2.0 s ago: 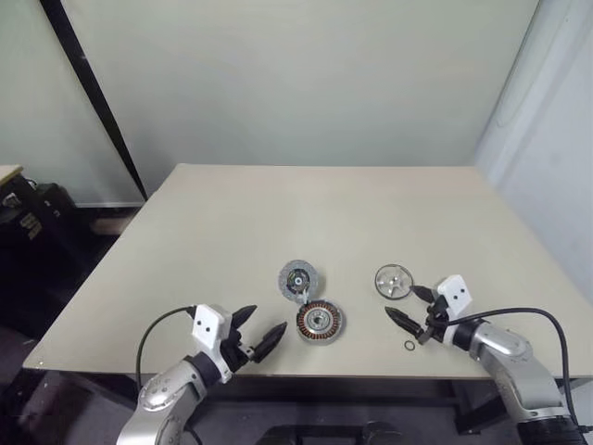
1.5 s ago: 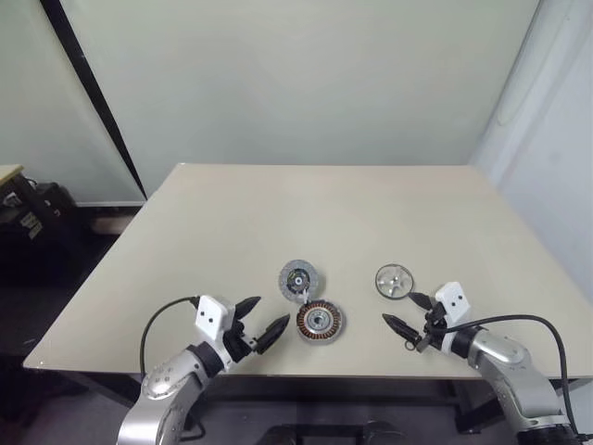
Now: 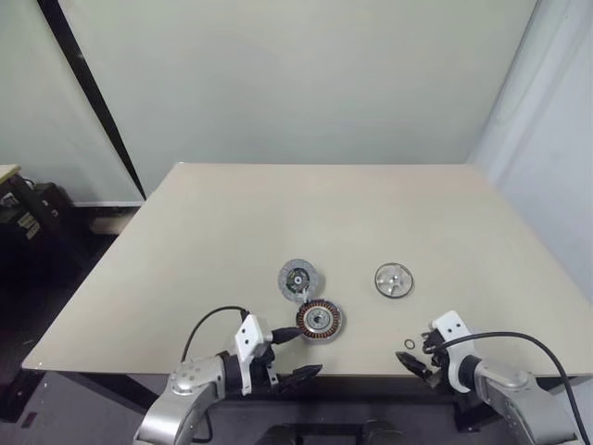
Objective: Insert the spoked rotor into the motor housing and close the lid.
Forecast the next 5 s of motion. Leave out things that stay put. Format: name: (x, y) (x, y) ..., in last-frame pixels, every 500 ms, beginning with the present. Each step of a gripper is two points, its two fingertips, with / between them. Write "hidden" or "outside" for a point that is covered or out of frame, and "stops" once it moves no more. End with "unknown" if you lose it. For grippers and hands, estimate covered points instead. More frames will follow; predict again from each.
small black ring washer: (410, 345) (411, 342) (372, 313) (344, 314) (317, 315) stops
left gripper: (303, 330)/(322, 366) (303, 330)/(323, 365) (281, 316)/(301, 347) (274, 314)/(296, 343) (267, 311)/(290, 339) (268, 309)/(291, 337) stops
right gripper: (396, 352)/(422, 335) (408, 344)/(412, 340) (367, 316)/(372, 311) (340, 317)/(345, 312) (313, 317)/(318, 313) (314, 319)/(319, 315) (315, 320)/(319, 316) (316, 320)/(319, 317) (316, 321)/(320, 317) (307, 333)/(323, 312) (314, 320)/(319, 315)

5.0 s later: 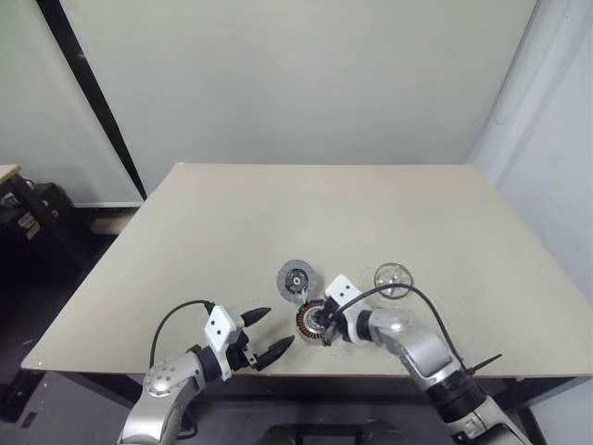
silver spoked rotor: (394, 281) (394, 281) (392, 280) (390, 279) (387, 274) (363, 265) (320, 293) (310, 311) (315, 316) stops
left gripper: (271, 309)/(295, 336) (271, 308)/(295, 336) (275, 304)/(298, 333) (278, 300)/(301, 331) (282, 299)/(305, 331) (274, 301)/(297, 330) (262, 307)/(287, 333) (263, 311)/(286, 336) (265, 310)/(288, 336) stops
right gripper: (314, 320)/(319, 315) (319, 298)/(329, 287) (347, 287)/(355, 284) (375, 277)/(380, 281) (388, 271)/(392, 277) (372, 261)/(375, 266) (331, 286)/(334, 292) (316, 303)/(320, 309) (324, 309)/(327, 314) (347, 293)/(370, 282) (323, 317)/(330, 309)

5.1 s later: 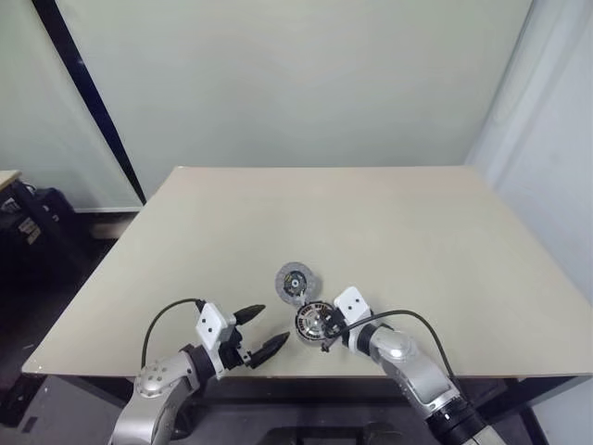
silver spoked rotor: (317, 320) (317, 320) (317, 320) (317, 320) (317, 320) (313, 321) (306, 321) (304, 317) stops
motor housing with copper coils: (318, 323) (318, 323) (318, 323) (318, 323) (318, 323) (314, 323) (307, 323) (305, 318) stops
round gray motor lid: (296, 283) (296, 283) (296, 283) (296, 283) (296, 283) (306, 279) (316, 278) (317, 276) (317, 275) (320, 276) (325, 278)
left gripper: (266, 306)/(290, 332) (265, 312)/(276, 320) (266, 318)/(267, 320) (264, 322)/(265, 324) stops
right gripper: (318, 322)/(322, 314) (321, 324)/(332, 298) (326, 336)/(336, 296) (327, 341)/(337, 302) (328, 345)/(337, 308) (319, 344)/(325, 304) (303, 342)/(313, 304) (302, 338)/(312, 301) (309, 339)/(310, 301) stops

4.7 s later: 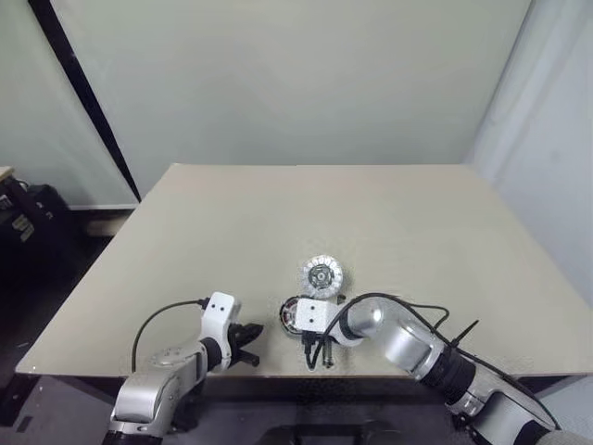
silver spoked rotor: (302, 315) (304, 315) (305, 315) (307, 314) (307, 314) (312, 311) (309, 321) (303, 329) stops
motor housing with copper coils: (303, 317) (305, 317) (306, 316) (308, 316) (308, 316) (313, 314) (310, 323) (304, 331) stops
round gray motor lid: (322, 276) (327, 279) (332, 281) (336, 283) (336, 283) (353, 295) (354, 309) (349, 315) (349, 316) (350, 316) (333, 312)
left gripper: (262, 325)/(263, 328) (261, 323)/(261, 326) (259, 321)/(260, 324) (258, 319)/(258, 322) (260, 320)/(261, 322) (261, 320)/(261, 323) (262, 319)/(262, 322) (262, 319)/(262, 322) (264, 328)/(265, 331) (259, 340)/(260, 343) (259, 343)/(260, 345)
right gripper: (306, 337)/(309, 299) (309, 337)/(309, 299) (313, 337)/(309, 299) (316, 337)/(309, 299) (316, 337)/(309, 300) (312, 334)/(314, 297) (305, 341)/(314, 304) (293, 347)/(311, 315) (318, 301)/(332, 281) (370, 283)/(377, 269) (345, 304)/(358, 287)

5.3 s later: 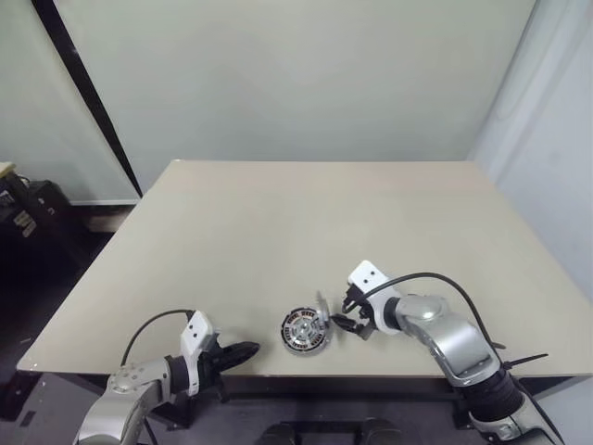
round gray motor lid: (322, 310) (304, 331) (306, 331) (305, 329) stops
left gripper: (258, 344)/(259, 347) (261, 344)/(262, 347) (262, 344)/(262, 347) (264, 344)/(265, 347) (265, 340)/(266, 343) (266, 335)/(267, 337) (269, 333)/(270, 336) (284, 324)/(284, 326) (290, 320)/(291, 323) stops
right gripper: (330, 317)/(347, 299) (305, 329)/(317, 309) (300, 340)/(312, 303) (297, 348)/(309, 311) (295, 340)/(308, 308) (295, 334)/(309, 305) (296, 337)/(311, 312) (296, 337)/(311, 312) (297, 337)/(312, 311) (298, 336)/(312, 310) (300, 328)/(317, 302)

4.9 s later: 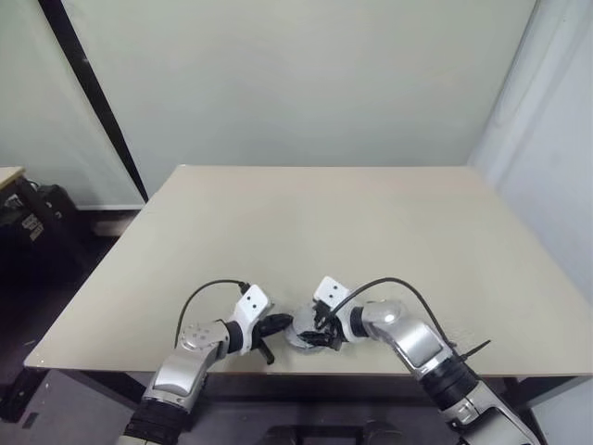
right gripper: (297, 335)/(313, 305) (309, 304)/(331, 288) (317, 316)/(337, 298) (313, 333)/(331, 304) (312, 335)/(326, 316) (311, 332)/(317, 332) (309, 327)/(313, 331) (308, 326)/(312, 329) (308, 327)/(312, 330) (309, 329)/(313, 332) (310, 331)/(314, 334)

